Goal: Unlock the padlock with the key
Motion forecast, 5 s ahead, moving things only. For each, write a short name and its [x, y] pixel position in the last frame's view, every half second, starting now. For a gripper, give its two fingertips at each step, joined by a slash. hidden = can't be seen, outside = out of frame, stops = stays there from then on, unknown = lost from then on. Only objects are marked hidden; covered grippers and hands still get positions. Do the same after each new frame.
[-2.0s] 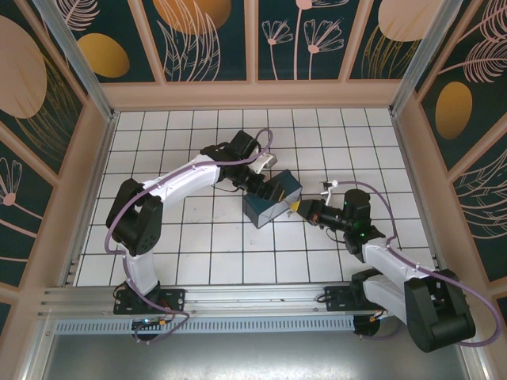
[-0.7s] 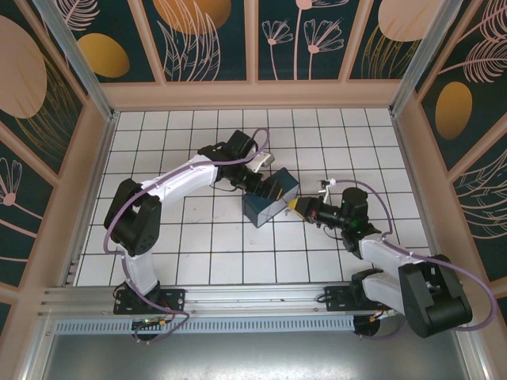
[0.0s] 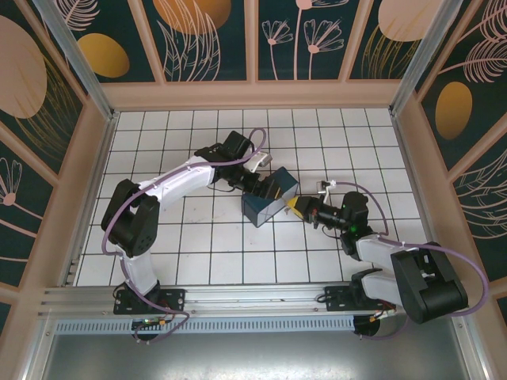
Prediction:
silver key on a ring with spares: [286, 206] [285, 204] [290, 199] [284, 197] [278, 196] [277, 194] [276, 193] [278, 190] [279, 185] [276, 183] [274, 183]
robot's left gripper: [258, 188]/[276, 194] [256, 188]/[273, 193] [252, 185]/[269, 188] [271, 175]/[277, 177] [274, 183]/[277, 184] [274, 185]/[276, 186] [276, 186]/[276, 186] [278, 183]/[278, 183] [278, 175]/[278, 175] stops
robot's right gripper: [288, 202]/[288, 202] [285, 203]/[285, 203] [291, 195]/[291, 195] [286, 191]/[286, 191] [280, 194]/[280, 194] [279, 192]/[279, 192] [278, 192]/[278, 192] [283, 187]/[284, 188] [282, 182]/[282, 183] [281, 178]/[280, 180] [279, 179]/[279, 180]

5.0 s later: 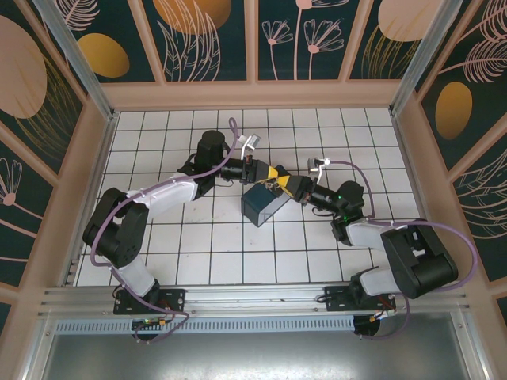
silver key on a ring with spares: [274, 183] [276, 184] [282, 193] [288, 206] [290, 207] [289, 207] [288, 205] [287, 203] [285, 203] stops
robot's left gripper: [277, 174]/[277, 174] [275, 175]/[276, 174] [255, 166]/[265, 165] [254, 170]/[272, 177] [258, 162]/[273, 175] [269, 157]/[280, 173] [264, 158]/[275, 173] [266, 166]/[276, 179] [266, 168]/[276, 181] [266, 165]/[276, 179] [260, 165]/[272, 177]
robot's right gripper: [279, 179]/[279, 180] [278, 180]/[278, 180] [287, 189]/[287, 189] [291, 205]/[291, 205] [291, 207]/[291, 207] [292, 205]/[292, 205] [291, 199]/[291, 199] [290, 198]/[290, 199] [290, 198]/[290, 198] [286, 201]/[286, 201] [282, 203]/[282, 203]

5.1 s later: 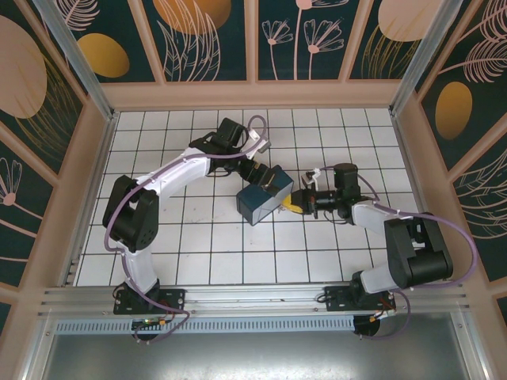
silver key on a ring with spares: [281, 204] [285, 204] [285, 203] [287, 202] [290, 200] [291, 197] [291, 198] [290, 199] [288, 202] [285, 203] [283, 202]
robot's left gripper: [258, 166]/[271, 177] [257, 172]/[274, 185] [254, 177]/[271, 190] [254, 168]/[266, 189] [276, 156]/[271, 182] [274, 177]/[265, 200] [278, 181]/[268, 200] [275, 187]/[269, 199] [275, 190]/[272, 196] [274, 189]/[271, 195] [274, 185]/[272, 192]
robot's right gripper: [283, 203]/[283, 203] [288, 202]/[288, 202] [288, 200]/[288, 200] [290, 199]/[290, 199] [293, 199]/[293, 199] [294, 193]/[294, 193] [293, 195]/[293, 195] [292, 196]/[292, 196] [290, 200]/[290, 200] [287, 200]/[287, 200] [285, 200]/[285, 200]

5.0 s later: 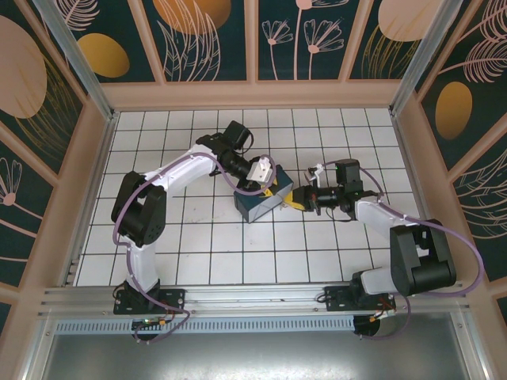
dark teal box: [263, 193] [263, 195] [262, 196] [261, 197] [260, 198] [259, 198] [259, 198] [257, 197] [255, 194] stops
silver key on a ring with spares: [283, 202] [283, 200] [282, 200] [282, 199] [281, 199] [279, 200] [279, 200] [277, 199] stops
robot's right gripper: [285, 200]/[285, 200] [285, 198]/[285, 198] [285, 198]/[285, 198] [284, 198]/[285, 198] [284, 196]/[284, 196] [282, 198]/[282, 198] [281, 198]/[281, 198] [279, 198]/[279, 198] [278, 196]/[278, 196] stops

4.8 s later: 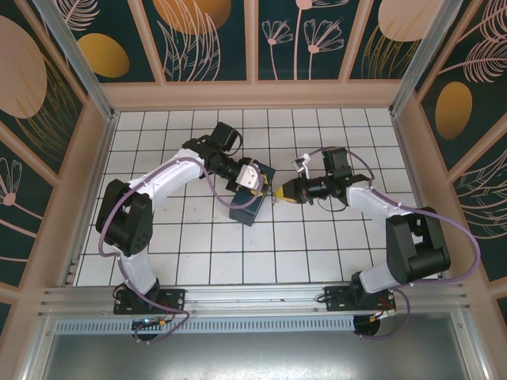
dark teal box: [252, 194] [252, 195] [255, 194] [253, 198] [251, 202] stops
small dark padlock: [265, 188] [264, 188] [265, 188] [262, 191] [260, 196] stops
silver key on a ring with spares: [274, 197] [273, 199] [272, 199] [273, 207] [272, 214] [268, 215] [269, 216] [269, 217] [268, 214] stops
robot's left gripper: [266, 185]/[263, 192] [266, 185]/[263, 192] [267, 184]/[265, 191] [265, 188]/[262, 194] [264, 193]/[259, 199] [262, 197]/[258, 203] stops
robot's right gripper: [276, 195]/[276, 195] [274, 197]/[274, 197] [274, 198]/[274, 198] [275, 207]/[275, 207] [275, 216]/[275, 216] [270, 215]/[270, 215] [270, 214]/[270, 214] [272, 216]/[272, 216] [270, 213]/[270, 213] stops

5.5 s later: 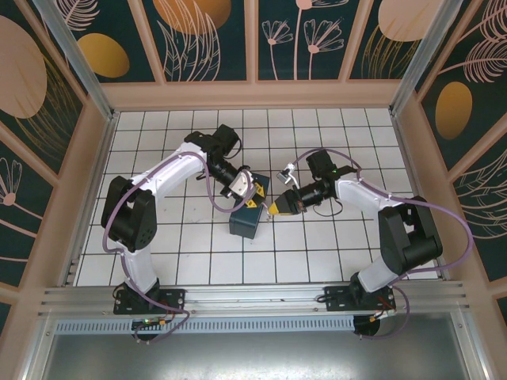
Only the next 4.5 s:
dark teal box: [250, 205] [251, 206] [251, 205] [251, 202] [251, 200] [255, 206] [264, 201] stops
small dark padlock: [257, 199] [258, 200] [259, 200] [260, 199] [260, 199] [265, 201] [273, 192] [272, 190] stops
silver key on a ring with spares: [267, 212] [269, 214] [270, 214] [271, 212] [272, 209] [274, 204] [279, 205] [281, 202] [283, 200] [282, 194]
robot's left gripper: [262, 198]/[257, 203] [263, 199]/[258, 205] [264, 199]/[259, 205] [266, 200]/[261, 206] [262, 199]/[257, 205] [267, 198]/[263, 205] [275, 189]/[273, 195] [272, 189]/[270, 196] [275, 179]/[272, 193] [279, 176]/[277, 182]
robot's right gripper: [270, 212]/[270, 212] [271, 212]/[271, 212] [271, 212]/[271, 212] [273, 213]/[273, 213] [271, 205]/[271, 205] [275, 202]/[275, 202] [280, 198]/[280, 199] [287, 196]/[287, 196] [285, 197]/[285, 197] [280, 189]/[280, 189]

